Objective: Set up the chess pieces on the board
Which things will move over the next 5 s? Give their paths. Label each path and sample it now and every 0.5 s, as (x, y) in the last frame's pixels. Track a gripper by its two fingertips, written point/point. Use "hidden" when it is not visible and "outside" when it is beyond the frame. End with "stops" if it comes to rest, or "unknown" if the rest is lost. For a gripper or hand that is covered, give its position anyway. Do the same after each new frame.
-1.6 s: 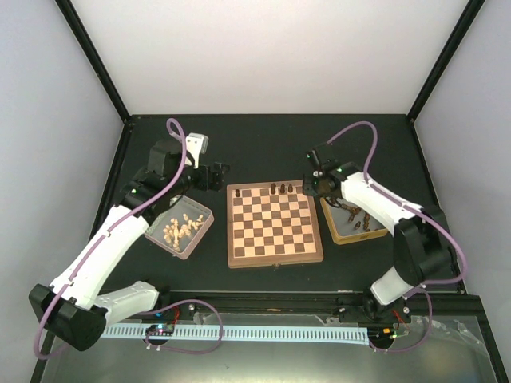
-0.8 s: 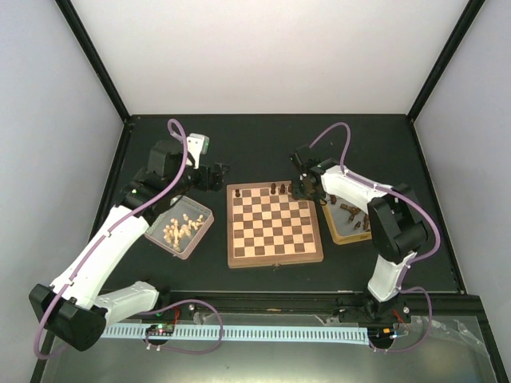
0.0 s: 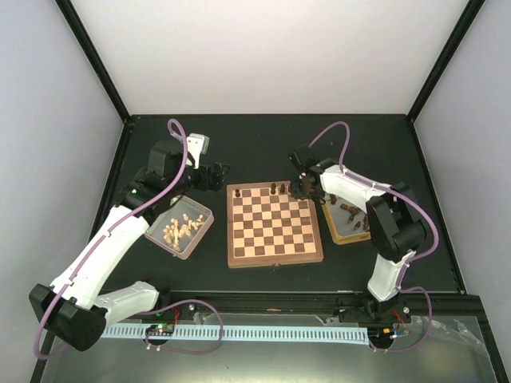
right gripper: (292, 194)/(299, 199) (322, 197)/(328, 203) (351, 201)/(357, 207) (357, 199)/(363, 204) (357, 195)/(362, 200) (350, 189)/(354, 194) (308, 175)/(310, 180) (297, 182)/(302, 186) (292, 187)/(299, 190) (305, 190)/(311, 194) (320, 193)/(325, 198)

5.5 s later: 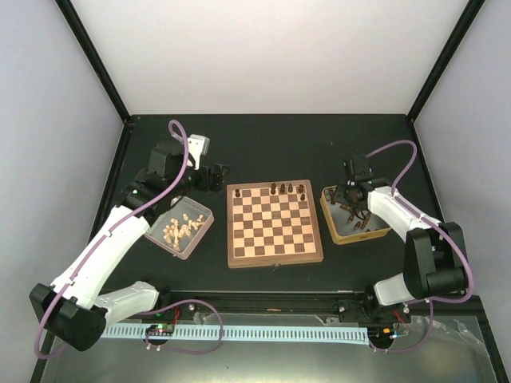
dark chess piece: (351, 217) (351, 217) hidden hidden hidden hidden hidden hidden hidden (291, 197) (291, 197)
right gripper: (335, 197)/(339, 203) (339, 210)/(345, 214) (339, 213)/(345, 217) (337, 209)/(341, 213) (320, 197)/(323, 202) (290, 192)/(292, 197) (280, 195)/(283, 200) (281, 196)/(285, 200) (281, 196)/(286, 200) (288, 190)/(293, 196) (308, 190)/(312, 195)

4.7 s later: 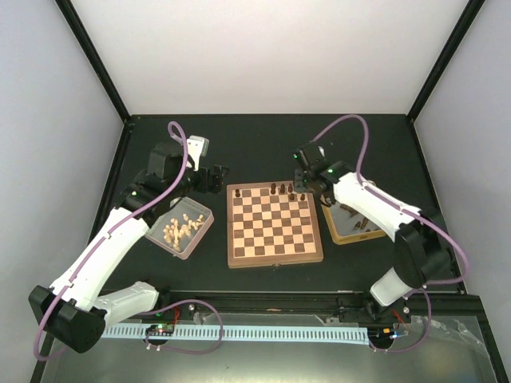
dark chess pawn: hidden hidden (358, 210) (358, 210) hidden hidden hidden hidden (283, 198) stops
right gripper: (295, 186)/(298, 191) (320, 193)/(324, 199) (345, 201)/(350, 206) (350, 203)/(355, 207) (349, 199)/(353, 204) (332, 190)/(334, 195) (284, 193)/(286, 198) (273, 193)/(277, 198) (274, 196)/(279, 200) (283, 195)/(289, 200) (312, 194)/(316, 199)

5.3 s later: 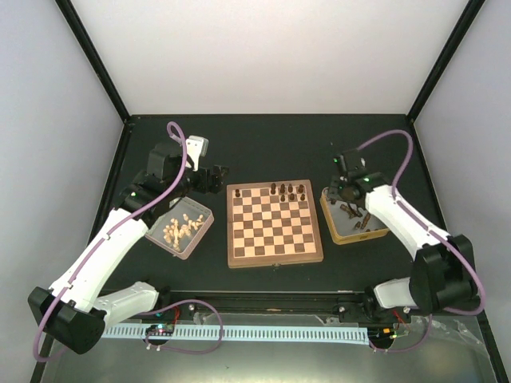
left gripper: (229, 168)/(228, 172) (229, 168)/(228, 172) (229, 168)/(228, 172) (229, 168)/(228, 172) (229, 168)/(228, 172) (231, 168)/(230, 172) (240, 172)/(239, 176) (256, 185)/(255, 190) (263, 197)/(262, 202) (264, 198)/(263, 202) (265, 190)/(264, 196)
right gripper: (327, 193)/(331, 199) (338, 203)/(344, 209) (341, 210)/(347, 216) (341, 209)/(346, 214) (340, 206)/(345, 210) (341, 200)/(344, 206) (325, 198)/(327, 203) (284, 201)/(285, 205) (261, 206)/(262, 209) (259, 206)/(259, 210) (260, 196)/(260, 200)

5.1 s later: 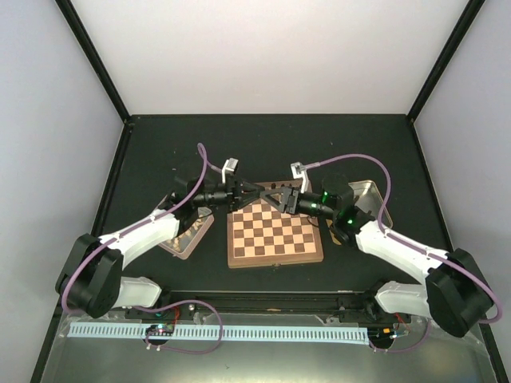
left gripper: (265, 188)/(264, 194) (264, 188)/(263, 194) (264, 189)/(263, 195) (264, 191)/(263, 196) (258, 189)/(258, 194) (232, 176)/(233, 181) (206, 165)/(206, 170) (200, 166)/(200, 171) stops
right gripper: (260, 192)/(261, 196) (258, 190)/(259, 193) (257, 191)/(258, 195) (258, 194)/(259, 198) (259, 197)/(261, 201) (264, 205)/(268, 211) (265, 217)/(271, 225) (263, 218)/(270, 226) (264, 221)/(271, 228) (260, 214)/(266, 221) (258, 204)/(264, 209)

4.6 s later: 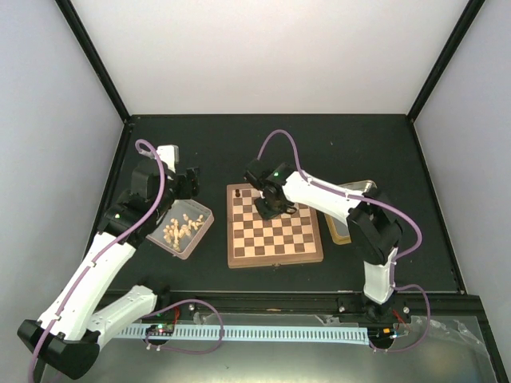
left gripper: (199, 168)/(199, 172) (200, 168)/(200, 172) (201, 168)/(201, 172) (201, 168)/(201, 173) (201, 168)/(201, 173) (201, 169)/(201, 173) (202, 169)/(202, 174) (205, 169)/(205, 174) (211, 169)/(211, 174) (213, 169)/(213, 174) (215, 170)/(215, 175)
right gripper: (259, 212)/(265, 219) (258, 203)/(265, 208) (261, 199)/(267, 203) (261, 198)/(267, 202) (261, 198)/(267, 202) (261, 198)/(268, 203) (260, 198)/(268, 203) (292, 192)/(296, 198) (331, 200)/(336, 205) (342, 200)/(348, 206) (340, 200)/(347, 206)

